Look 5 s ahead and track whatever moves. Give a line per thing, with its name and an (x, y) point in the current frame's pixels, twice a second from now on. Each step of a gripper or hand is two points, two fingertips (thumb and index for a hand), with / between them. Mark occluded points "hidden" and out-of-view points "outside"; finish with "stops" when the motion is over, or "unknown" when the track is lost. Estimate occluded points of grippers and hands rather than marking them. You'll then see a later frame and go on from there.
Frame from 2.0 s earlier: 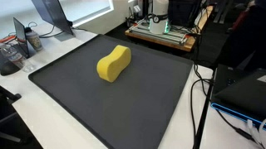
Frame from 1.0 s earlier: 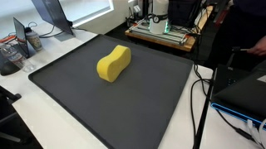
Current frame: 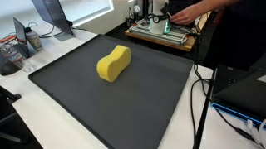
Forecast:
black foam brush with wooden handle: (167, 12) (164, 7) (161, 2) (158, 4) (157, 6) (155, 6) (155, 8) (155, 9) (156, 17) (145, 37) (134, 50)
black robot gripper: outside outside outside outside outside (154, 3)/(157, 3) (153, 5)/(156, 5) (154, 5)/(157, 5) (155, 15)/(157, 15) (145, 36)/(147, 36) (133, 49)/(136, 50)
human hand on the left: outside outside outside outside outside (229, 6)/(227, 12) (241, 7)/(239, 13) (250, 3)/(248, 8) (238, 7)/(236, 13) (238, 8)/(237, 14) (242, 8)/(240, 14)
human hand on the right: (170, 18)/(171, 21) (167, 12)/(167, 15) (163, 7)/(163, 10) (162, 12)/(163, 15) outside outside outside outside outside (249, 8)/(252, 13) (254, 25)/(252, 36)

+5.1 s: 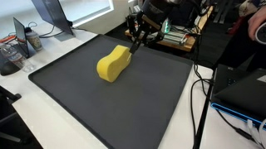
black foam brush with wooden handle: (133, 51) (129, 55) (126, 59) (112, 64) (91, 56) (71, 46) (69, 39) (68, 32) (68, 26) (77, 29) (78, 29)
black robot gripper: (132, 51)/(134, 52) (128, 55)/(131, 56) (125, 59)/(128, 60) (110, 64)/(113, 62) (88, 54)/(91, 52) (65, 42)/(68, 40) (64, 35)/(67, 33) (62, 28)/(65, 26) (63, 22)/(65, 20) (72, 25)/(75, 23) (74, 25)/(77, 23)

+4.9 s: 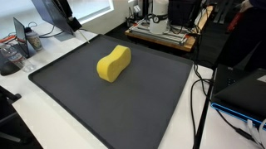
black foam brush with wooden handle: (79, 30) (77, 22) (83, 12) (93, 7) (97, 9) (106, 13) (127, 19) (132, 22) (132, 23) (124, 29) (117, 36)
black robot gripper: (74, 26)/(77, 24) (72, 19)/(75, 17) (78, 9)/(81, 7) (89, 5)/(92, 4) (94, 8)/(97, 6) (104, 13)/(107, 11) (126, 19)/(128, 18) (131, 22)/(134, 22) (130, 23)/(133, 23) (122, 29)/(125, 29) (115, 36)/(118, 36)
human hand on the left: (243, 6)/(241, 11) (247, 4)/(245, 9) (249, 3)/(247, 8) (248, 4)/(246, 9) (245, 5)/(243, 11) (243, 6)/(241, 12) (242, 7)/(240, 12) stops

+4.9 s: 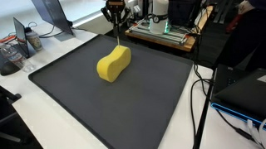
yellow sponge: (114, 63) (114, 63) (113, 63) (113, 63) (113, 63) (115, 63) (117, 64) (118, 64) stops
black foam brush with wooden handle: (117, 35) (115, 39) (115, 42) (116, 44) (116, 45) (119, 45) (121, 45) (124, 45) (121, 43) (119, 41) (120, 39)
black robot gripper: (116, 35)/(118, 35) (113, 40)/(116, 39) (113, 43)/(116, 42) (114, 44)/(117, 44) (115, 46)/(118, 45) (118, 45)/(120, 45) (120, 45)/(123, 45) (122, 45)/(125, 45) (120, 43)/(123, 43) (118, 41)/(120, 41) (119, 39)/(121, 39)

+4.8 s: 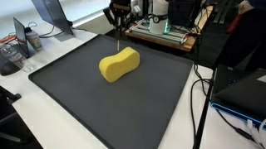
black foam brush with wooden handle: (118, 39) (123, 39) (128, 40) (130, 42) (136, 49) (132, 54) (123, 54) (111, 45) (102, 37) (101, 36) (97, 29)
black robot gripper: (117, 39)/(119, 39) (122, 39)/(125, 39) (128, 39)/(130, 40) (129, 41)/(131, 42) (135, 49)/(138, 49) (131, 54)/(134, 55) (121, 54)/(124, 55) (109, 45)/(113, 43) (100, 37)/(103, 35) (99, 36)/(102, 34) (94, 27)/(97, 25)

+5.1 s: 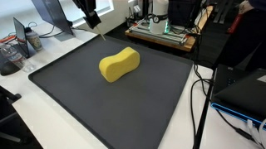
black foam brush with wooden handle: (96, 26) (93, 16) (91, 21) (90, 27) (88, 27) (89, 26) (95, 25) (107, 21) (119, 17) (123, 16) (131, 19)
black robot gripper: (92, 24)/(95, 22) (88, 13)/(91, 11) (86, 18)/(90, 16) (86, 24)/(89, 22) (85, 24)/(88, 22) (85, 23)/(88, 21) (92, 21)/(95, 20) (104, 18)/(107, 17) (117, 15)/(119, 13) (120, 13)/(123, 12) (129, 16)/(132, 15)
human hand on the left: (241, 7)/(239, 14) (243, 6)/(241, 12) (246, 5)/(244, 10) (249, 4)/(247, 9) (250, 4)/(248, 9) (249, 5)/(247, 10) (248, 5)/(246, 10) (249, 5)/(247, 10) (250, 5)/(248, 10) (249, 5)/(247, 10) (248, 5)/(245, 11)

